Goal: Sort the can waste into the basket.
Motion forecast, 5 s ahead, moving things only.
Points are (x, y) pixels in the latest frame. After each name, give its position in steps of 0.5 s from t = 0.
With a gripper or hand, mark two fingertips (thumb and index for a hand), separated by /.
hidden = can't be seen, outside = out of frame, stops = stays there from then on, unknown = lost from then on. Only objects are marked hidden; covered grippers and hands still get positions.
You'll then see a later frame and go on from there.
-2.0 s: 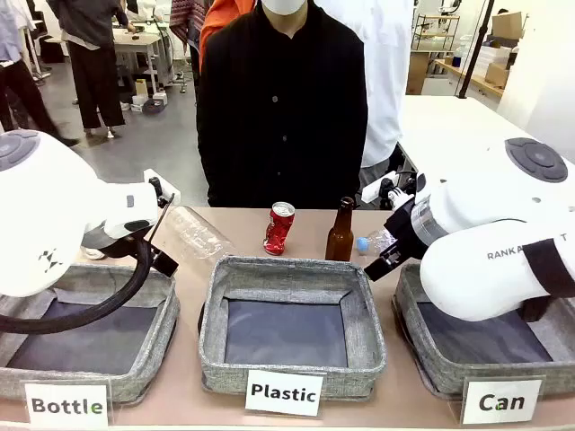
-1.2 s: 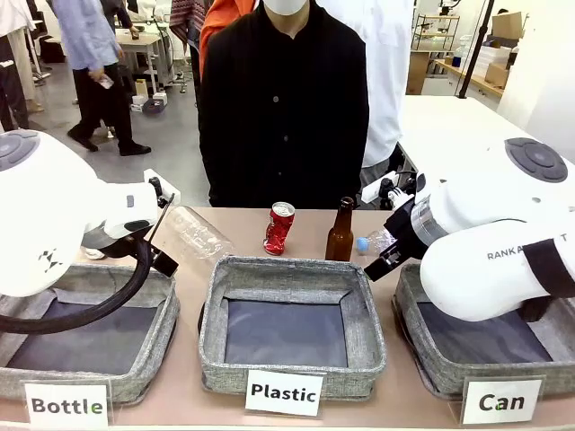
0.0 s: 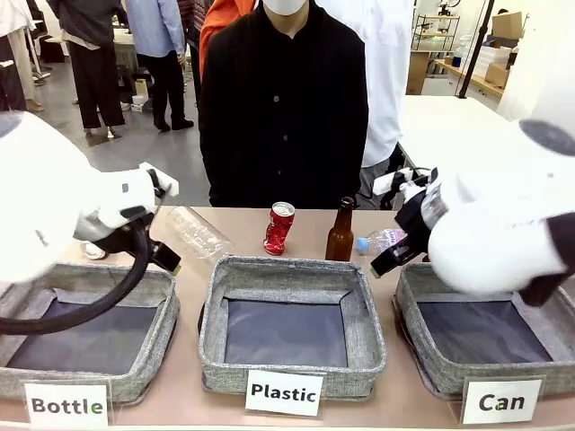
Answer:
brown glass bottle: (341, 236) (341, 236) (341, 236) (341, 236) (341, 236) (341, 233) (341, 227) (334, 167) (291, 148) (232, 205) (171, 277)
left gripper: (177, 272)/(146, 270) (87, 210)/(62, 225) outside outside outside (161, 228)/(130, 237) (184, 220)/(151, 227) (193, 184)/(164, 197) (119, 169)/(102, 190) outside outside
right gripper: (374, 275)/(404, 273) (473, 184)/(489, 208) outside (570, 189)/(573, 216) outside outside outside outside outside outside outside
hand on the left: outside outside outside outside outside outside outside (262, 183)/(261, 192) (272, 147)/(277, 168) (236, 191)/(226, 212) (187, 257)/(157, 274)
hand on the right: outside outside outside outside (314, 166)/(309, 181) (335, 208)/(356, 214) (327, 222)/(350, 227) (322, 156)/(336, 174) (301, 140)/(292, 158) (291, 146)/(281, 164) (285, 153)/(279, 172)

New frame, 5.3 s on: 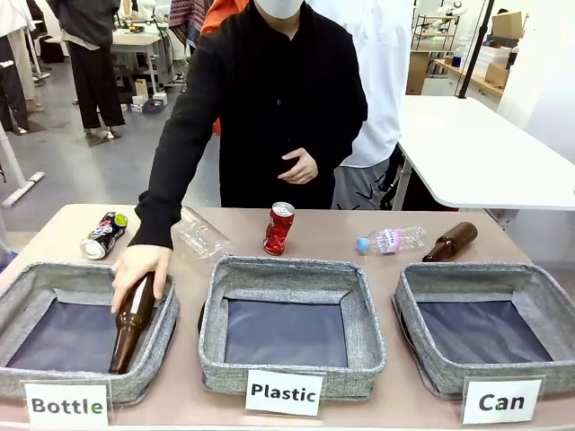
brown glass bottle: (452, 242) (452, 242) (452, 242) (452, 242) (452, 242) (452, 242) (452, 242) (452, 242) (453, 243) (432, 206) (356, 167)
left gripper: outside outside outside (147, 168)/(120, 181) (232, 208)/(200, 210) (239, 209)/(207, 210) (267, 198)/(243, 194) (260, 212)/(249, 198) (267, 228)/(259, 209) (278, 230)/(271, 209) (287, 231)/(279, 210)
hand on the left: (157, 297)/(115, 311) (171, 247)/(153, 254) outside outside outside outside outside outside outside outside (281, 171)/(281, 185)
hand on the right: (282, 157)/(279, 177) (277, 159)/(273, 178) (268, 162)/(264, 177) (261, 164)/(256, 178) (257, 165)/(252, 179) (261, 166)/(258, 180) (294, 172)/(295, 181) (411, 205)/(424, 208) (438, 235)/(466, 242) (415, 201)/(435, 216) (348, 162)/(350, 181)

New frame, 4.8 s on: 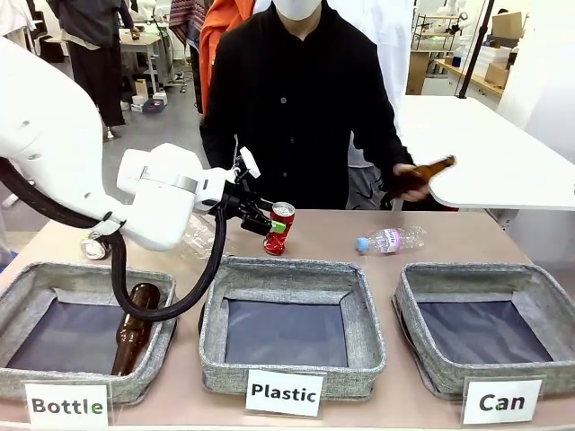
brown glass bottle: (415, 178) (294, 155) (284, 151) (270, 156) (192, 182) (114, 269) (100, 316) (102, 327) stops
crushed red can: (279, 228) (279, 228) (266, 218) (210, 184) hidden hidden hidden hidden (120, 182) (256, 215) (335, 196)
left gripper: (285, 229)/(278, 207) (290, 232)/(282, 213) (277, 218)/(271, 208) (221, 184)/(216, 176) outside outside outside outside (138, 177)/(126, 179) (271, 210)/(259, 208) (353, 189)/(340, 187)
hand on the left: outside (280, 167)/(282, 183) (274, 151)/(284, 175) (260, 153)/(262, 174) (206, 178)/(177, 188) (141, 249)/(100, 256) (123, 295)/(87, 303) (168, 242)/(151, 250) (247, 167)/(243, 174) outside outside
hand on the right: (396, 171)/(409, 191) (298, 151)/(288, 169) (292, 145)/(277, 164) (295, 145)/(280, 165) (285, 146)/(271, 160) (285, 149)/(272, 161) (286, 151)/(272, 164) (287, 153)/(274, 166) (284, 154)/(271, 165) (275, 153)/(263, 163) (269, 153)/(257, 162)

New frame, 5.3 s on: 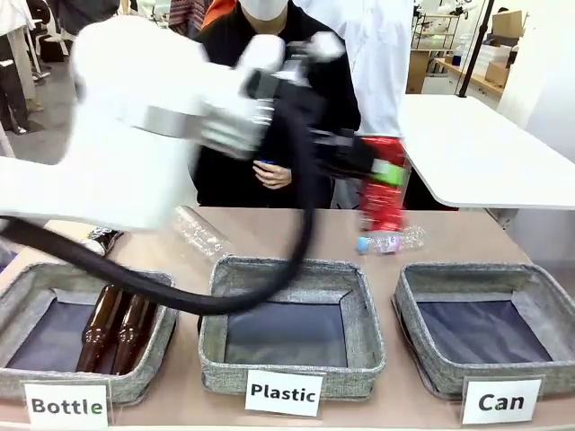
crushed red can: (382, 185) (461, 279) (544, 242) (538, 274) (531, 305) (520, 333) (513, 332) (513, 332) (517, 334) stops
large clear plastic bottle: (201, 236) hidden (201, 236) (201, 236) (201, 236) (201, 236) (201, 236) (223, 253) (259, 280) (288, 314) (288, 328)
left gripper: (402, 177)/(388, 175) (471, 277)/(462, 268) (559, 244)/(547, 234) (553, 274)/(540, 259) (544, 292)/(529, 274) (517, 260)/(504, 246) (407, 222)/(391, 209) outside outside outside outside
right gripper: outside outside outside outside outside outside (544, 262)/(571, 292) (528, 248)/(548, 282) (500, 224)/(509, 264) (473, 206)/(475, 251) (468, 207)/(472, 251)
hand on the left: outside outside outside outside outside (206, 188)/(191, 195) (210, 211)/(188, 224) (229, 234)/(208, 251) (259, 255)/(244, 278) (285, 281)/(273, 313) (279, 239)/(270, 265)
hand on the right: (266, 153)/(254, 162) (273, 154)/(263, 163) outside outside (287, 162)/(277, 176) (287, 157)/(274, 168) (289, 157)/(278, 168) stops

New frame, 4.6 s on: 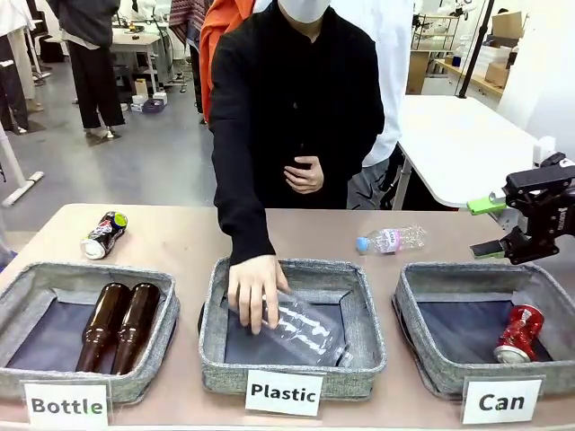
small plastic bottle with blue cap: (392, 241) (392, 241) (392, 241) (392, 241) (392, 241) (392, 241) (392, 241) (384, 237) (364, 227) (322, 242) (315, 290)
left gripper: outside outside (27, 189)/(2, 212) (47, 191)/(17, 204) (72, 195)/(35, 194) (93, 206)/(58, 203) (112, 211)/(77, 209) (125, 226)/(90, 222) (125, 234)/(89, 228) (119, 238)/(93, 233) (116, 234)/(91, 227)
hand on the left: (287, 291)/(273, 327) (276, 227)/(269, 249) (252, 202)/(246, 210) outside outside outside outside outside outside outside outside
hand on the right: (295, 159)/(285, 168) (289, 160)/(279, 168) (273, 160)/(265, 168) (264, 159)/(257, 167) (258, 159)/(251, 166) (276, 167)/(270, 175) (330, 197)/(333, 204) (371, 224)/(383, 231) (361, 215)/(369, 231) (317, 242)/(327, 255) (295, 269)/(300, 286)

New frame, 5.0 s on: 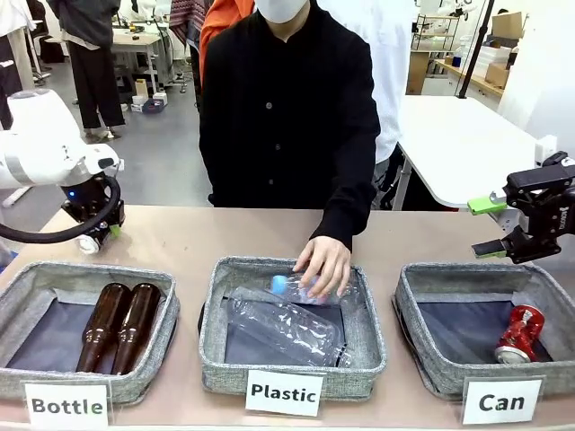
black Pepsi can: (99, 230) (68, 203) (17, 240) (40, 251) (273, 229) (425, 225) (498, 270) (503, 284) (481, 345) (473, 342) (473, 342)
small plastic bottle with blue cap: (315, 290) (310, 305) stops
left gripper: (116, 234)/(91, 227) (90, 211)/(69, 199) (35, 260)/(16, 244) (65, 265)/(44, 247) (297, 244)/(277, 228) (452, 241)/(433, 225) (523, 290)/(508, 269) (532, 293)/(518, 269) (537, 298)/(514, 269) (498, 274)/(474, 248) (331, 214)/(306, 195)
hand on the right: (295, 269)/(300, 286) (337, 189)/(339, 198) outside outside outside outside outside outside outside outside outside

